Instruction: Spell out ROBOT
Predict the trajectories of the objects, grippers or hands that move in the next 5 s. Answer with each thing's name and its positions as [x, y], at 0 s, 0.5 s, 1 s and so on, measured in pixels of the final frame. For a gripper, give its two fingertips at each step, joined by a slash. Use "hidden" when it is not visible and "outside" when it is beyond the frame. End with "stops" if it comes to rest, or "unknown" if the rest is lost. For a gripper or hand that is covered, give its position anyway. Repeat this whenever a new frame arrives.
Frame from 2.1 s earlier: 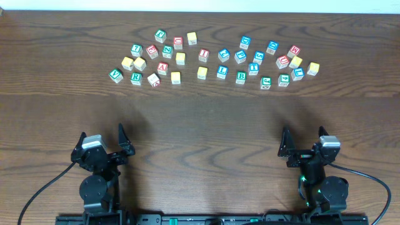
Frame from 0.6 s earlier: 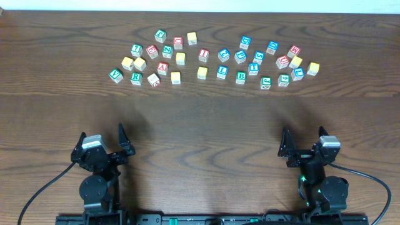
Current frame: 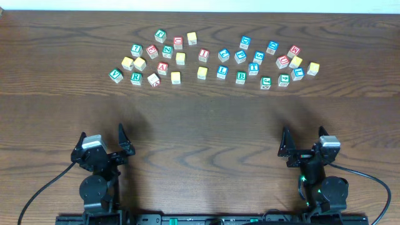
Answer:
robot's left gripper: [86, 134]/[120, 125] [86, 134]/[120, 125] [86, 133]/[119, 125] [86, 133]/[119, 125] [86, 133]/[120, 125] [79, 123]/[114, 114] [73, 110]/[110, 101] [80, 97]/[117, 91] [81, 66]/[118, 61] [95, 43]/[126, 42] [117, 65]/[137, 64]
robot's right gripper: [286, 127]/[319, 127] [286, 127]/[319, 127] [287, 127]/[319, 127] [286, 127]/[319, 127] [288, 125]/[321, 125] [293, 123]/[328, 122] [292, 113]/[329, 110] [283, 95]/[318, 89] [272, 74]/[305, 69] [269, 71]/[301, 66] [269, 74]/[300, 70]

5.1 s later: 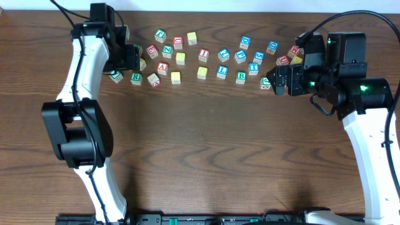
green R letter block: [136, 79] [136, 79] [136, 79] [136, 79] [136, 79] [136, 79] [136, 79] [134, 77] [135, 69] [161, 93] [176, 105]
robot's left gripper: [119, 67]/[138, 66] [122, 73]/[139, 71] [125, 72]/[142, 69] [126, 72]/[142, 70] [126, 72]/[143, 70] [128, 75]/[142, 74] [131, 79]/[141, 78] [132, 79]/[139, 78] [130, 65]/[138, 64] [160, 95]/[168, 96] [175, 100]/[183, 100]

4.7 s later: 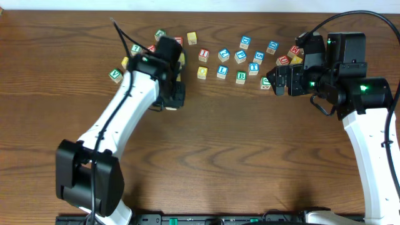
green R letter block: [171, 104] [179, 106] stops
robot's left gripper: [169, 101]/[177, 102] [176, 104]/[183, 105] [177, 108]/[184, 108] [177, 106]/[185, 107] [176, 107]/[186, 107] [176, 106]/[186, 107] [174, 105]/[187, 106] [172, 84]/[187, 86] [155, 68]/[172, 68] [166, 47]/[183, 48] [188, 63]/[204, 65]

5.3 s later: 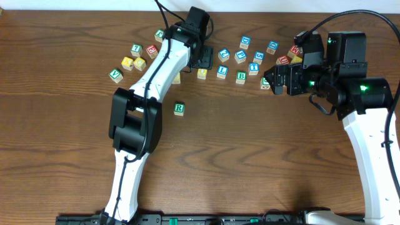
yellow O letter block: [202, 73] [202, 73] [202, 73] [201, 73] [196, 75] [191, 85] [194, 103] [191, 109] stops
robot's left gripper: [190, 61]/[208, 62] [191, 64]/[208, 66] [194, 69]/[209, 71] [196, 71]/[204, 71] [195, 66]/[202, 67] [189, 92]/[197, 93] [192, 105]/[200, 106] [188, 107]/[195, 107] [185, 107]/[194, 107] [185, 108]/[195, 109] [180, 93]/[191, 92]

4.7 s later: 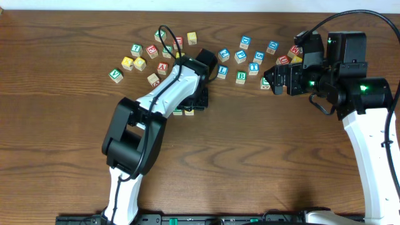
green B letter block: [241, 77] [241, 77] [241, 77] [241, 77] [241, 77] [241, 77] [241, 77] [241, 77] [237, 80] [229, 85] [221, 91]
robot's left gripper: [185, 106]/[195, 107] [174, 88]/[186, 88] [138, 85]/[151, 83] [128, 85]/[147, 84] [127, 85]/[148, 83] [127, 79]/[148, 77] [113, 77]/[133, 73] stops
robot's right gripper: [266, 74]/[297, 69] [266, 74]/[297, 69] [266, 74]/[297, 69] [266, 75]/[297, 71] [266, 70]/[296, 66] [259, 62]/[290, 62] [243, 65]/[264, 68] [237, 69]/[252, 71] [236, 77]/[246, 78] [238, 78]/[244, 78] [235, 78]/[241, 78]

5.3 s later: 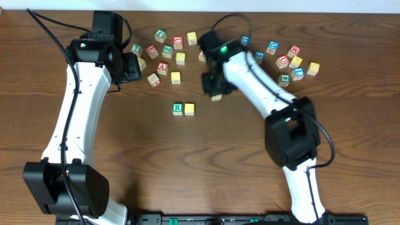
green B letter block: [216, 94] [208, 101] [201, 108] [201, 108] hidden [201, 108] stops
robot's left gripper: [112, 77]/[134, 73] [112, 77]/[134, 73] [112, 77]/[134, 73] [112, 77]/[134, 73] [112, 77]/[134, 73] [112, 77]/[134, 73] [112, 77]/[134, 72] [112, 77]/[134, 72] [112, 77]/[134, 72] [112, 75]/[134, 71] [118, 65]/[139, 63]
robot's right gripper: [213, 94]/[219, 93] [199, 104]/[205, 104] [197, 107]/[203, 107] [196, 107]/[204, 107] [198, 110]/[205, 109] [196, 97]/[207, 97] [229, 73]/[245, 75] [259, 58]/[278, 60] [265, 53]/[284, 56] [262, 52]/[282, 55] [262, 52]/[282, 55]

